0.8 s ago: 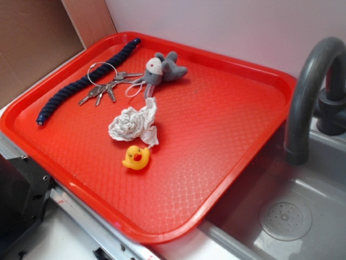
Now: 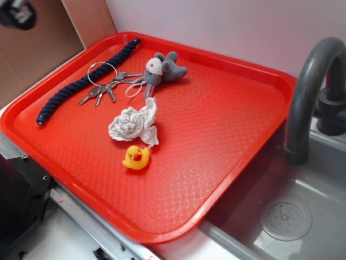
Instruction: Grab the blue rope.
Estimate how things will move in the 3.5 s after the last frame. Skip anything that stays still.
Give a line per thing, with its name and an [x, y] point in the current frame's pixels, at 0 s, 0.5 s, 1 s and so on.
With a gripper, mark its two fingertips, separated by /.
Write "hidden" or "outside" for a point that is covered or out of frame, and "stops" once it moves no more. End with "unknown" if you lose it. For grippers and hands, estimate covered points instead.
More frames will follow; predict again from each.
dark blue rope: [84, 81] [84, 81] [84, 81] [84, 81] [84, 81] [81, 82] [77, 85] [73, 87]
metal keys on a wire ring: [106, 84] [106, 84] [106, 84] [106, 84] [106, 84] [106, 86] [104, 89] [103, 91]
robot's right gripper: outside/[29, 24] [57, 25]/[86, 27] [83, 33]/[111, 33] [89, 40]/[118, 41] [103, 63]/[130, 64] [111, 66]/[131, 67] [115, 69]/[127, 70] [100, 50]/[112, 51]

